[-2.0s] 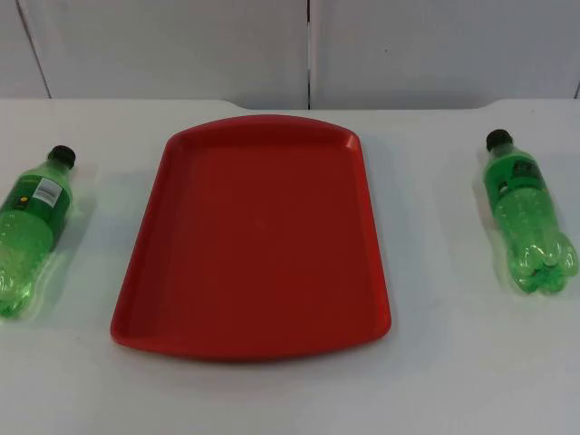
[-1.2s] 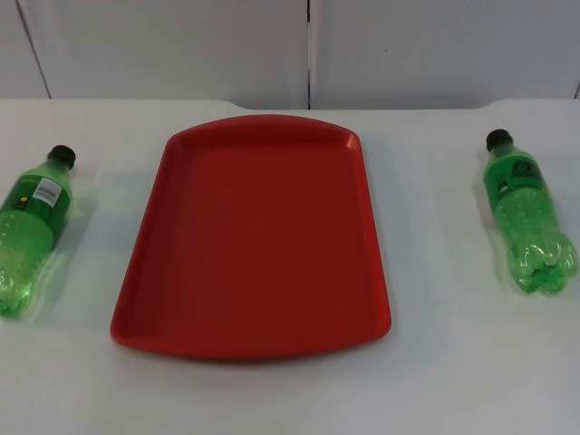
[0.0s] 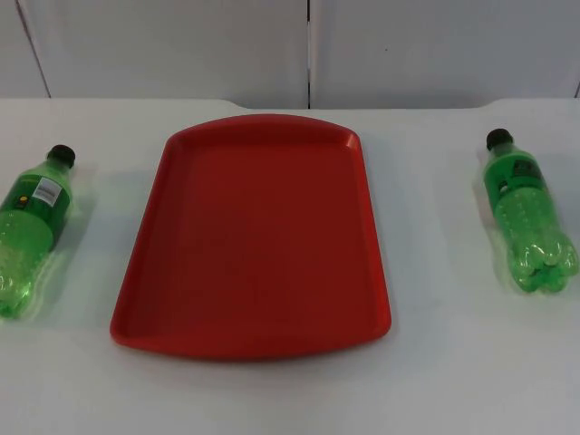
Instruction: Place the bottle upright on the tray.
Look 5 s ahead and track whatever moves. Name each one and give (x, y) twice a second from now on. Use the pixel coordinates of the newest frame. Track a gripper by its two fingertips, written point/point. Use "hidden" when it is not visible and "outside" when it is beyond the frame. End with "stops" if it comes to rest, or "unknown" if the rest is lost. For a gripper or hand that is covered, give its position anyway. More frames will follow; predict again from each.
green plastic soda bottle: (30, 230) (30, 230) (30, 230) (30, 230) (30, 230) (30, 230) (30, 230) (29, 230) (25, 227) (22, 225) (35, 146)
robot's left gripper: outside outside/(46, 133) outside/(57, 138) outside/(60, 152) outside/(64, 166) outside/(71, 175) (4, 197)/(74, 195) (7, 207)/(76, 206) (10, 212)/(74, 212) (22, 213)/(62, 213) (29, 119)/(70, 116)

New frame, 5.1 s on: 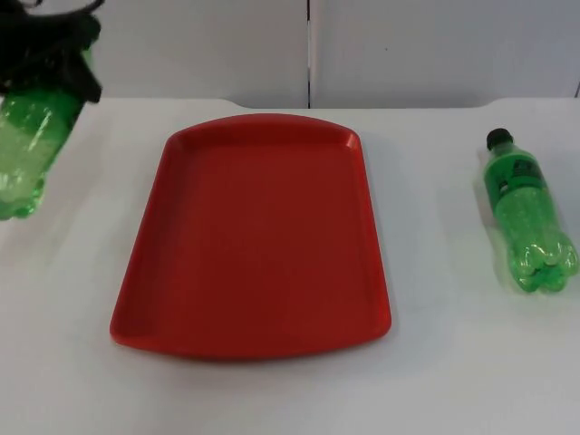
green plastic soda bottle: (39, 127) (77, 25) hidden hidden (274, 41) (260, 84) (232, 100) (220, 100) (214, 99) (204, 98) (201, 98)
robot's left gripper: (53, 91)/(91, 84) outside outside outside outside/(309, 12) (292, 52)/(304, 80) (234, 53)/(248, 78) (235, 66)/(249, 88) (234, 65)/(249, 89) (215, 63)/(235, 93) (195, 76)/(213, 106)

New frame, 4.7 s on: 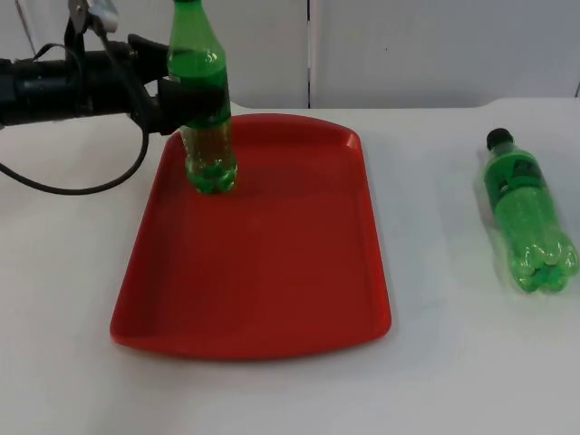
robot's left gripper: (197, 62)/(218, 90) (186, 87)/(203, 117) (171, 110)/(186, 134) (175, 105)/(190, 114) (169, 131)/(188, 129) (147, 144)/(177, 137) (100, 138)/(146, 125) outside/(56, 57) outside outside outside

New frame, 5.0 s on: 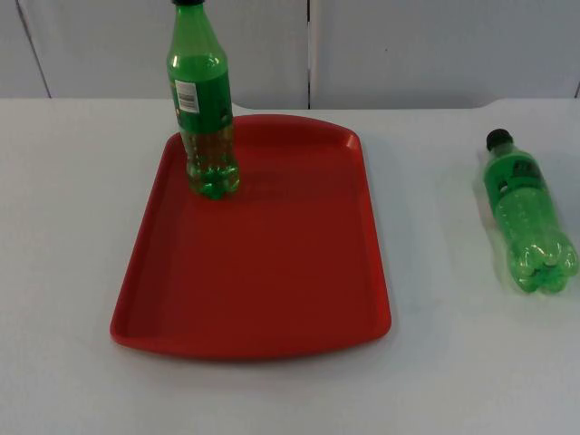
green plastic soda bottle: (527, 217) (527, 217) (527, 217) (527, 217) (527, 217) (527, 217) (527, 217) (527, 217) (525, 216) (526, 195) (546, 105)
robot's right gripper: outside outside outside outside outside (575, 45)/outside (504, 121)/outside (478, 179)/(551, 185) (472, 196)/(537, 200) (485, 194)/(523, 197) (502, 68)/(542, 70)

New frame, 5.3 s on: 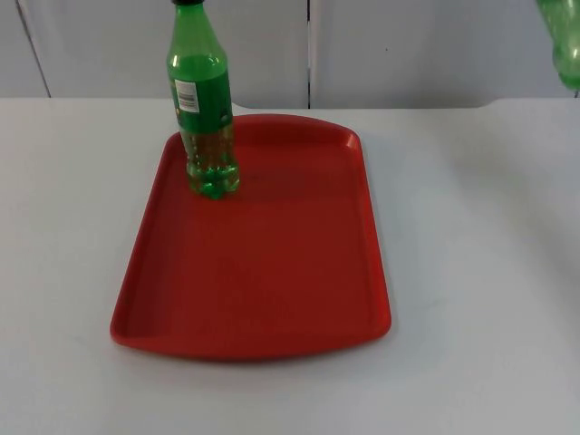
green plastic soda bottle: (569, 14) (542, 3) (478, 11) (394, 33) (327, 99) (263, 112) (216, 146) (199, 161) (208, 165) (210, 170) (209, 159)
robot's right gripper: outside outside outside outside (286, 54)/(289, 37) (197, 80)/(206, 59) (166, 124)/(178, 100) (152, 156)/(159, 132) (164, 166)/(176, 142) (167, 163)/(181, 140) (154, 147)/(164, 124)

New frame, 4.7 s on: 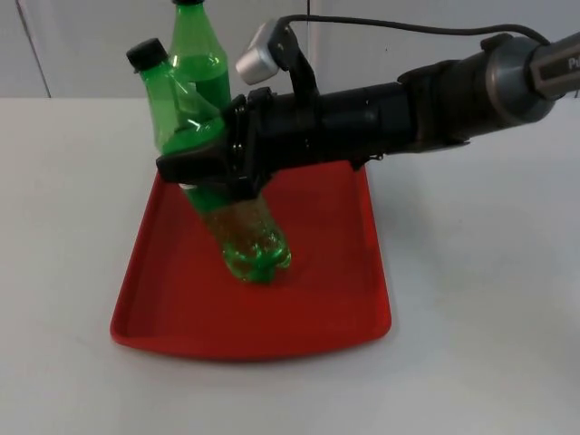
green plastic soda bottle: (208, 170) (209, 151) (211, 141) (215, 165) (206, 173) (201, 179) (216, 179) (231, 179) stops
robot's right gripper: (164, 164)/(178, 141) (142, 124)/(150, 99) (168, 138)/(173, 115) (173, 159)/(178, 136) (174, 160)/(180, 137) (158, 170)/(167, 146) (172, 164)/(180, 137) (209, 191)/(207, 151) (210, 194)/(210, 150) (219, 212)/(215, 157) (243, 241)/(237, 185)

